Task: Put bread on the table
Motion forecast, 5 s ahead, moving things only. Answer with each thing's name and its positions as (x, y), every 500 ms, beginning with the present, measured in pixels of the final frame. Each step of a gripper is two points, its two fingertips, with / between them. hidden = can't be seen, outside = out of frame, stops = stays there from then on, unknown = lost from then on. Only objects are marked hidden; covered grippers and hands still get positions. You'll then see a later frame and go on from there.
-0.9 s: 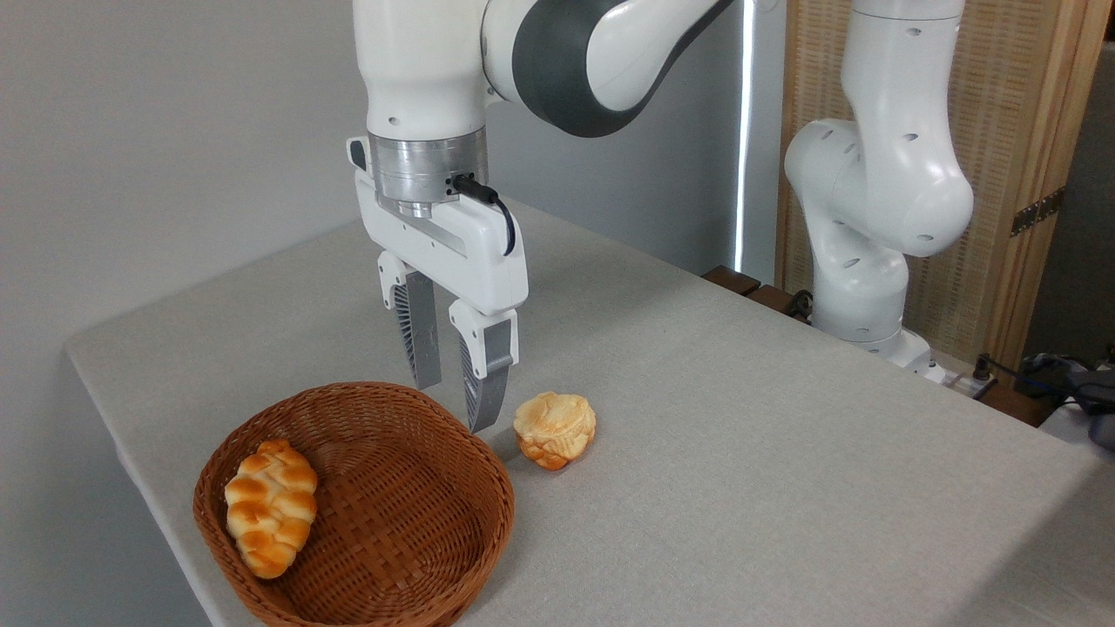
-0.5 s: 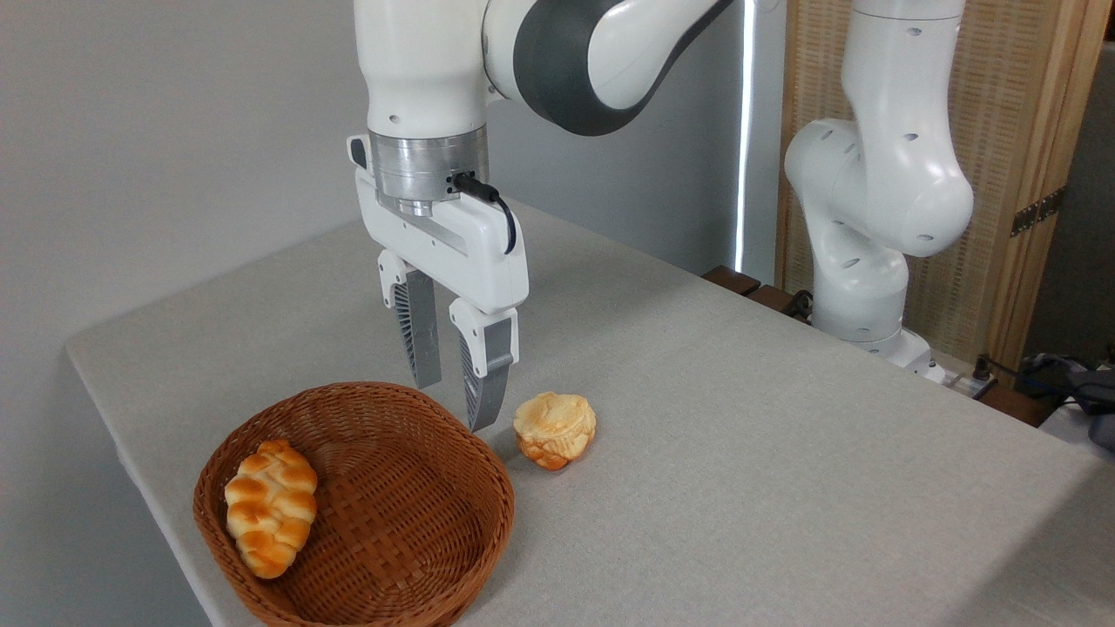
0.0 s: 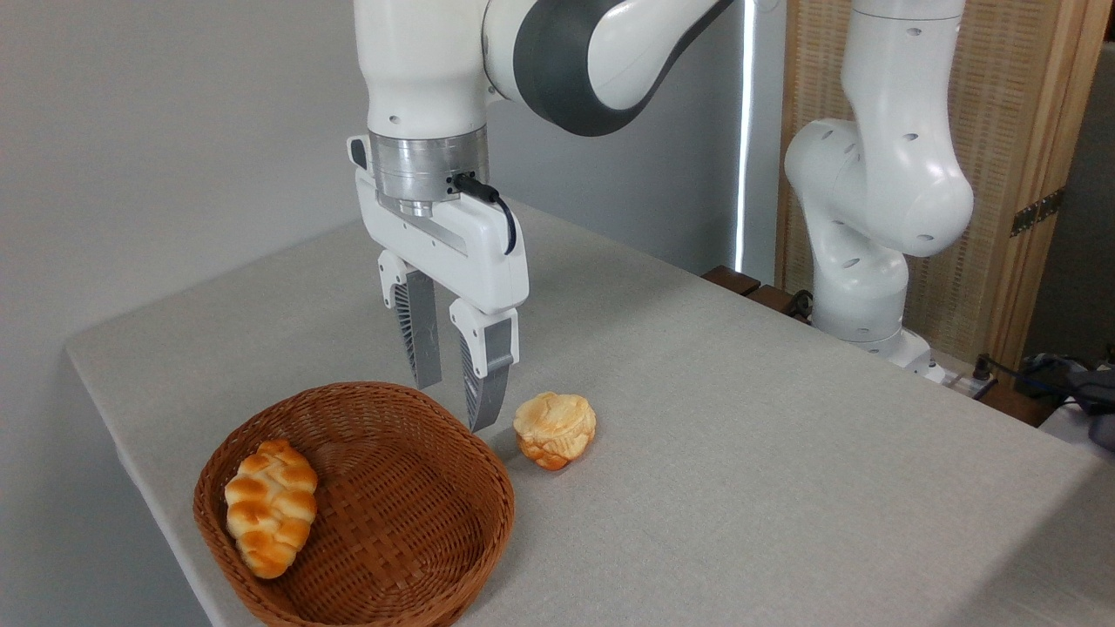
braided golden bread loaf: (272, 507) (272, 507) (272, 507) (272, 507) (272, 507) (272, 507) (272, 507) (272, 507) (266, 504) (266, 492) (297, 468)
robot gripper: (427, 387)/(479, 430) (364, 401)/(434, 442) (319, 424)/(395, 463) (275, 448)/(357, 484) (230, 472)/(319, 505) (234, 477)/(323, 509) (234, 480)/(323, 511) (236, 481)/(318, 508) (244, 478)/(303, 493) (254, 462)/(300, 474) (291, 436)/(330, 447)

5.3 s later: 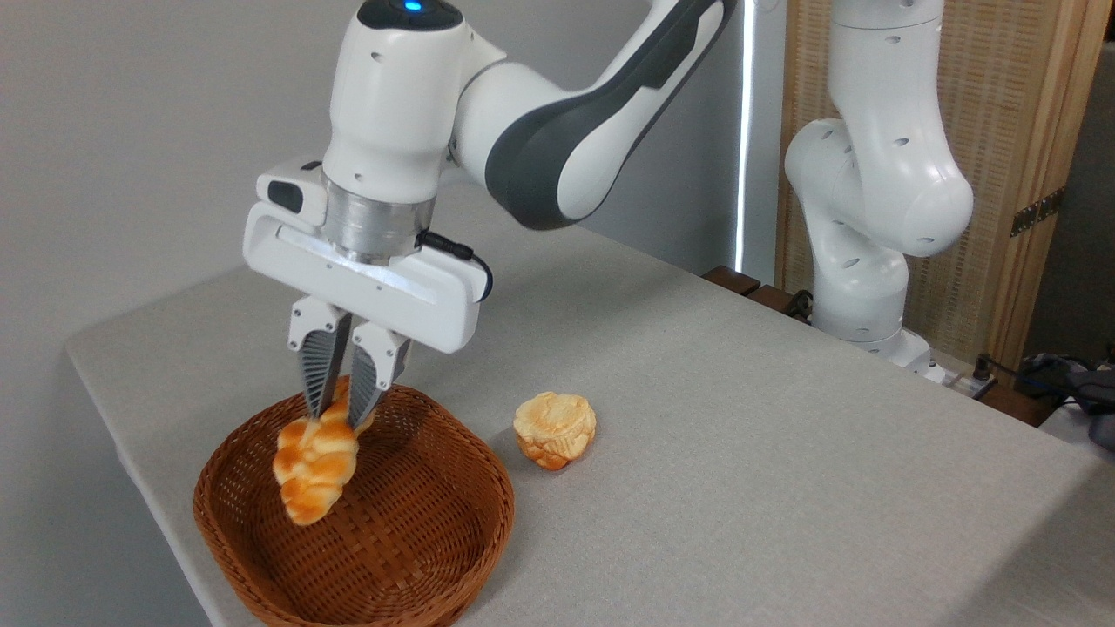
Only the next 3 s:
braided golden bread loaf: (321, 451) (414, 395) (507, 340) (506, 349) (505, 359) (517, 374) (530, 388)
robot gripper: (317, 420)/(354, 430) (414, 371)/(440, 381) (510, 322)/(526, 333) (509, 332)/(524, 344) (507, 341)/(521, 355) (481, 328)/(508, 358) (455, 315)/(495, 361)

